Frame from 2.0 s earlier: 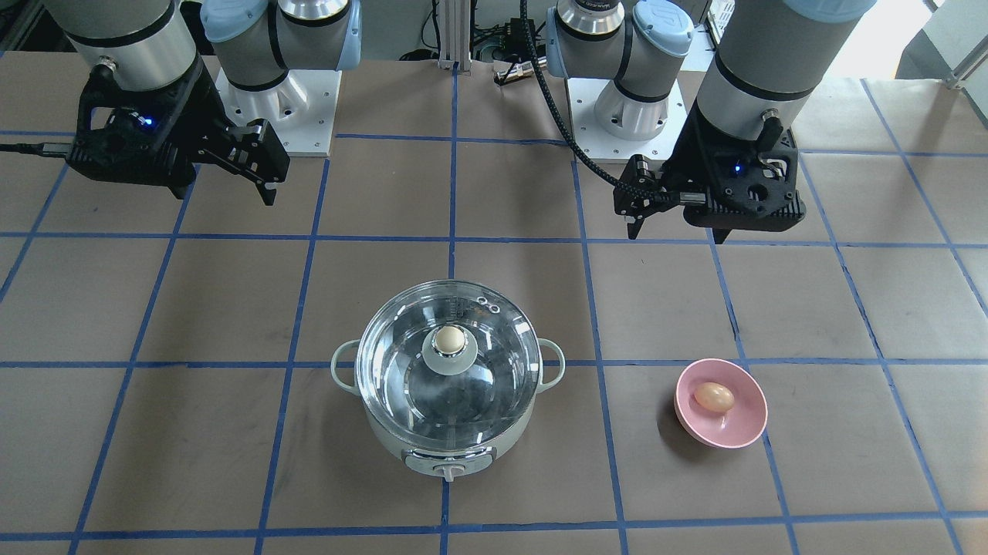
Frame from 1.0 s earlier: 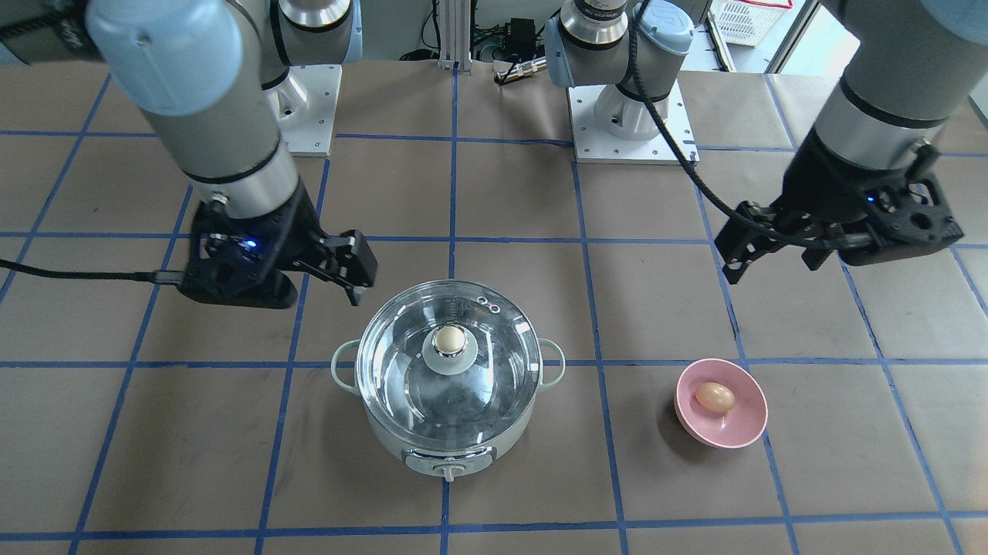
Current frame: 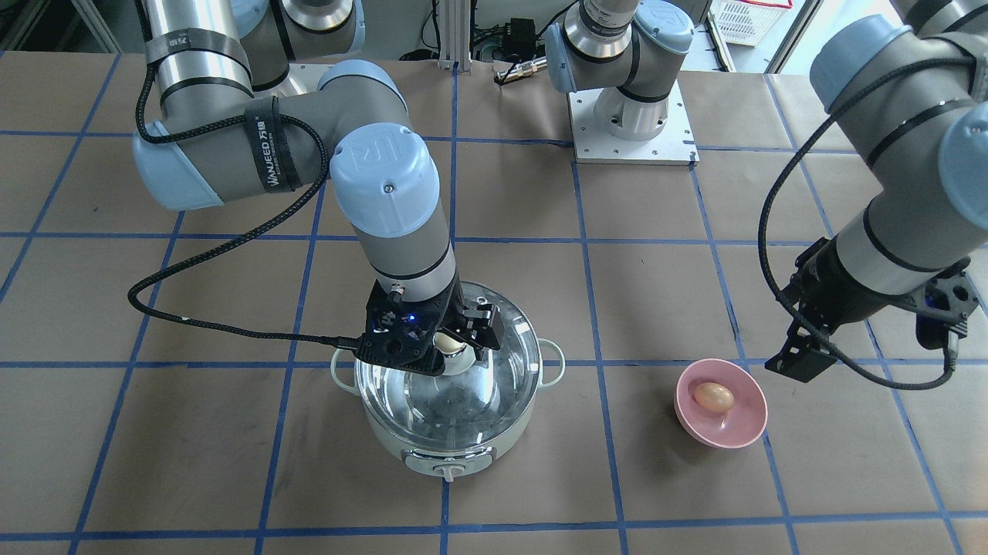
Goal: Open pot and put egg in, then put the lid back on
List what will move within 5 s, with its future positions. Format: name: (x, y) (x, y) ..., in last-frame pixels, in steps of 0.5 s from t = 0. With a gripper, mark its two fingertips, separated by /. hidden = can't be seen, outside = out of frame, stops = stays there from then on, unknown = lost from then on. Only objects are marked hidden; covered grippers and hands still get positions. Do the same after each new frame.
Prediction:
glass pot lid: (448, 362) (448, 362) (448, 362) (374, 358) (276, 352) (200, 347) (189, 350) (178, 352) stops
robot's left gripper: (781, 303)/(771, 364) (763, 360)/(761, 416) (748, 375)/(745, 420) (735, 381)/(732, 423) (727, 382)/(724, 421) (719, 379)/(715, 417) (720, 379)/(715, 417) (717, 382)/(712, 419) (715, 386)/(711, 416) (716, 387)/(713, 414) (732, 379)/(730, 407)
robot's right gripper: (478, 355)/(413, 343) (477, 355)/(426, 344) (468, 348)/(434, 341) (446, 333)/(409, 325) (285, 333)/(245, 326) (194, 340)/(154, 335) stops

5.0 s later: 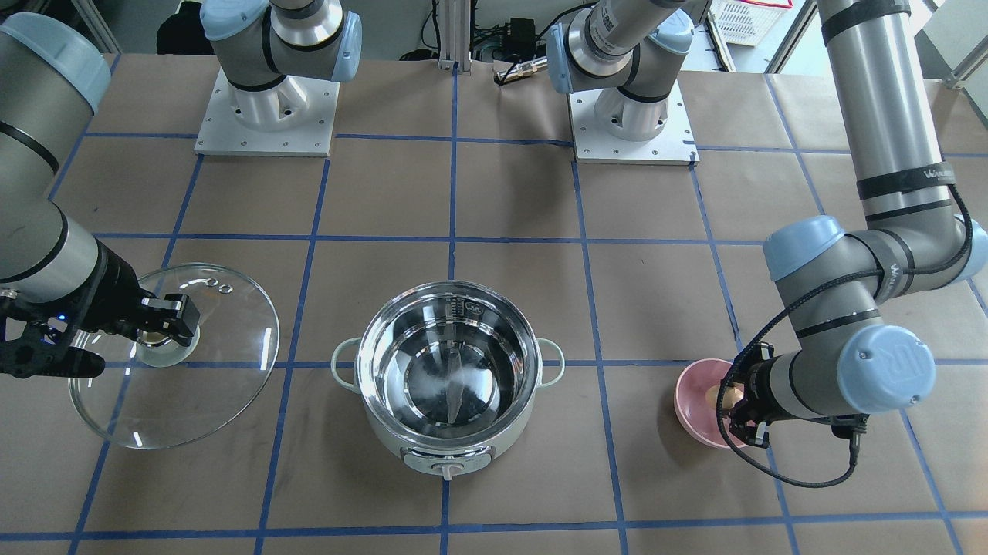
glass pot lid: (176, 355) (176, 353) (176, 351) (177, 351) (179, 350) (179, 351) (187, 350) (204, 346) (246, 341) (299, 340) (358, 347)
brown egg: (724, 396) (718, 373) (665, 359) (577, 358) (502, 359) (478, 380) (460, 400) (448, 420) stops
robot's left gripper: (732, 379)/(730, 407) (747, 351)/(747, 381) (675, 345)/(673, 375) (578, 340)/(571, 369) (502, 339)/(492, 368) (468, 354)/(457, 381) (470, 335)/(447, 390) (530, 321)/(485, 367) (660, 331)/(599, 359) (740, 279)/(663, 290) (766, 236)/(686, 248)
robot's right gripper: (189, 340)/(150, 338) (190, 339)/(150, 337) (188, 338)/(148, 336) (189, 336)/(149, 333) (191, 336)/(152, 334) (192, 337)/(153, 334) (193, 337)/(154, 335) (206, 334)/(167, 330) (273, 327)/(235, 318) (361, 340)/(326, 327) (440, 367)/(408, 350)

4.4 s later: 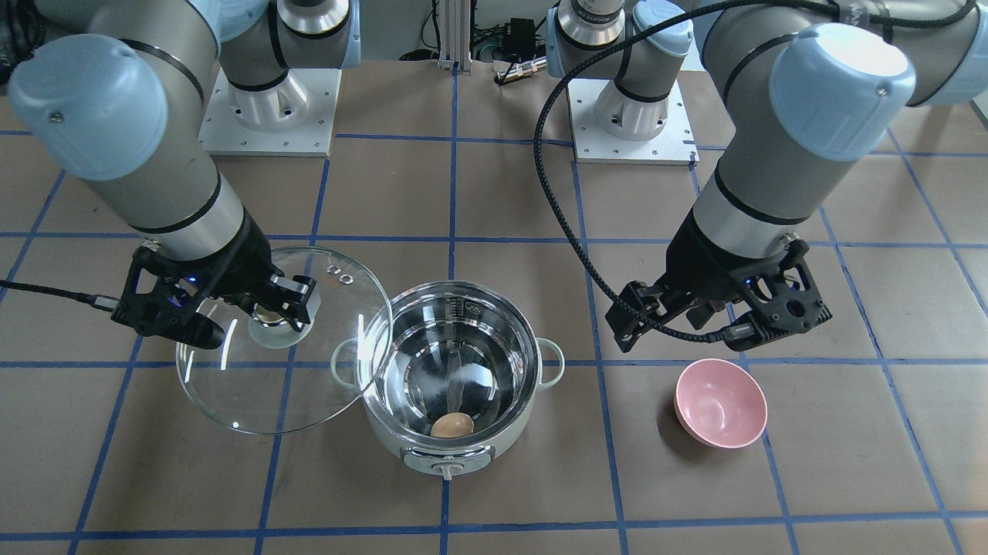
glass pot lid: (284, 338) (344, 345) (403, 353) (448, 359) stops
robot's left gripper: (718, 299)/(645, 311) (773, 237)/(691, 250) (720, 235)/(646, 241) (710, 234)/(637, 238) (711, 239)/(638, 241) stops
robot's right gripper: (342, 332)/(306, 320) (423, 364)/(390, 348) (461, 363)/(431, 346) (461, 355)/(431, 338) (464, 352)/(434, 336) (466, 352)/(436, 336) (465, 353)/(435, 337) (465, 354)/(435, 338) (464, 361)/(422, 339) (409, 344)/(344, 323) (272, 244)/(192, 235)

